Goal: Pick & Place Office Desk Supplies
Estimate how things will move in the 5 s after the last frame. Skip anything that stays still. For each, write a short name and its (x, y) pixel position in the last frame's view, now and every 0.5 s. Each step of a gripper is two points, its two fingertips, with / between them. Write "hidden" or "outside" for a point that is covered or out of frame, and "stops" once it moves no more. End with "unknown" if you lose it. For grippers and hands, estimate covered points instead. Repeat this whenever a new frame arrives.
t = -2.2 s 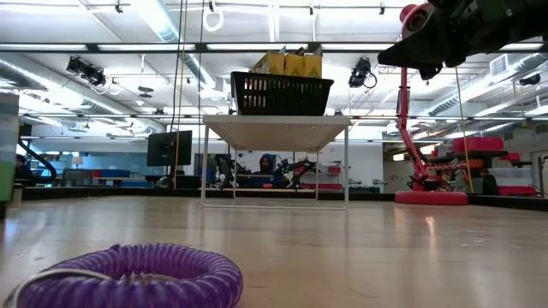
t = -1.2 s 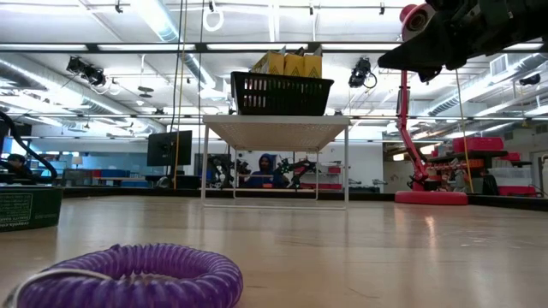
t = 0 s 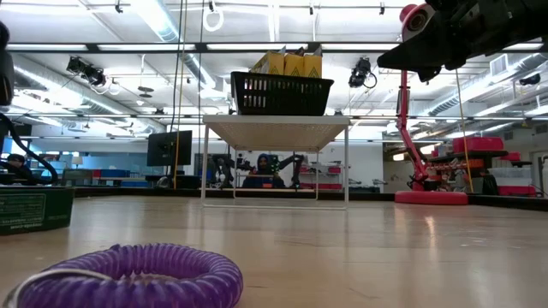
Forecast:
yellow and green crayon box: (24, 210) (15, 178) (98, 99) (172, 37) (202, 20) (223, 35) (232, 43) (236, 50) (242, 63) (249, 77) (250, 80)
robot's left gripper: outside outside (72, 58)/(71, 57) outside outside (220, 2)/(220, 0) (235, 15)/(235, 14) (238, 17)/(240, 13) (239, 23)/(240, 19) (244, 29)/(249, 18) (232, 31)/(232, 25)

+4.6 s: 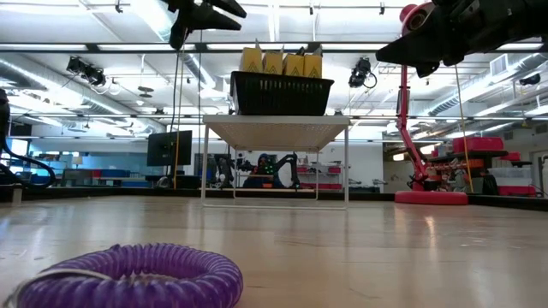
robot's left gripper: (242, 29)/(247, 17) (231, 43)/(231, 40) (245, 85)/(246, 85) (241, 87)/(242, 87) (237, 97)/(237, 97) (219, 74)/(219, 74) (162, 103)/(162, 103) (158, 118)/(158, 118) stops
robot's right gripper: (377, 55)/(376, 56) (377, 55)/(376, 56) (376, 54)/(376, 55) (376, 54)/(376, 55) (376, 54)/(376, 55) (378, 57)/(377, 57) (396, 78)/(395, 79) outside/(534, 164) outside outside outside

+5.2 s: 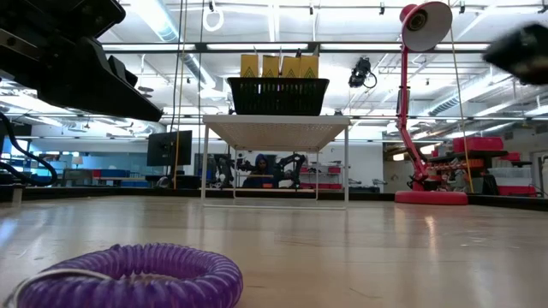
robot's right gripper: outside (434, 36)/(434, 36) (366, 37)/(366, 37) (330, 26)/(330, 26) (300, 53)/(301, 53) (275, 69)/(275, 69) (276, 78)/(276, 78) (270, 92)/(270, 92) (272, 83)/(278, 85) (270, 50)/(270, 51) (297, 32)/(297, 32)

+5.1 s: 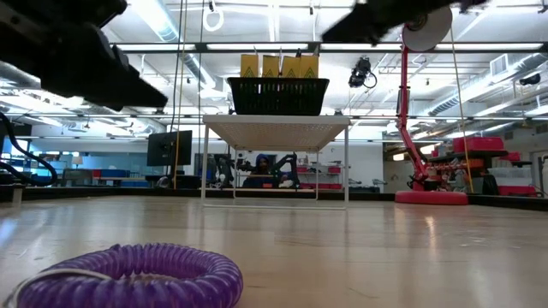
purple coil keychain: (127, 281) (127, 281) (127, 281) (127, 281) (127, 281) (127, 266) (161, 202) (92, 215) (87, 216) (84, 216) (83, 191)
robot's left gripper: (163, 106)/(162, 106) (176, 60)/(175, 59) (207, 133)/(180, 126) (200, 207)/(150, 205) (207, 198)/(156, 193) (184, 267)/(144, 273) (157, 166)/(152, 167) (91, 218)/(84, 222) (102, 176)/(72, 181) (81, 210)/(49, 223) (55, 213)/(51, 215)
robot's right gripper: (315, 36)/(315, 36) (371, 45)/(371, 45) (387, 49)/(387, 49) stops

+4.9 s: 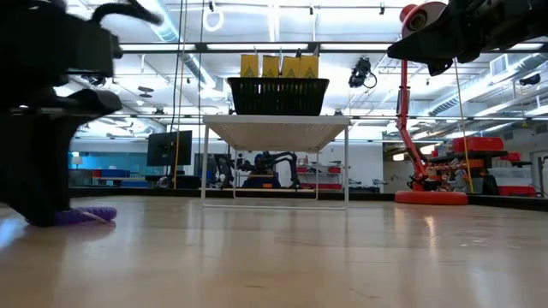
purple coil keychain: (73, 216) (123, 94) hidden hidden hidden hidden hidden hidden hidden hidden hidden
robot's left gripper: (64, 220)/(50, 225) (114, 88)/(113, 88) (187, 32)/(187, 32) (249, 65)/(249, 65) (262, 90)/(262, 89) (264, 94)/(265, 90) (249, 60)/(247, 57) (215, 65)/(215, 64) (178, 60)/(178, 59) (167, 66)/(167, 66) (155, 66)/(155, 65)
robot's right gripper: (388, 52)/(388, 52) (388, 51)/(388, 52) (387, 49)/(387, 49) (388, 46)/(388, 47) (388, 46)/(388, 46) (388, 46)/(388, 46) (386, 48)/(386, 48) (372, 69)/(372, 69) (395, 80)/(395, 80) (422, 87)/(422, 87) (427, 75)/(427, 75)

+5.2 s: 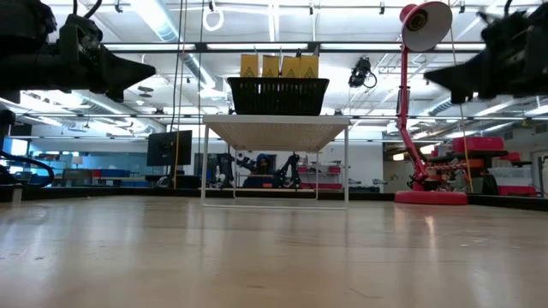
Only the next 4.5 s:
robot's left gripper: (156, 72)/(156, 72) (156, 73)/(156, 72) (157, 76)/(157, 76) (157, 103)/(157, 103) stops
robot's right gripper: (425, 72)/(425, 72) (418, 80)/(418, 80) (415, 98)/(415, 98) (415, 102)/(415, 102) stops

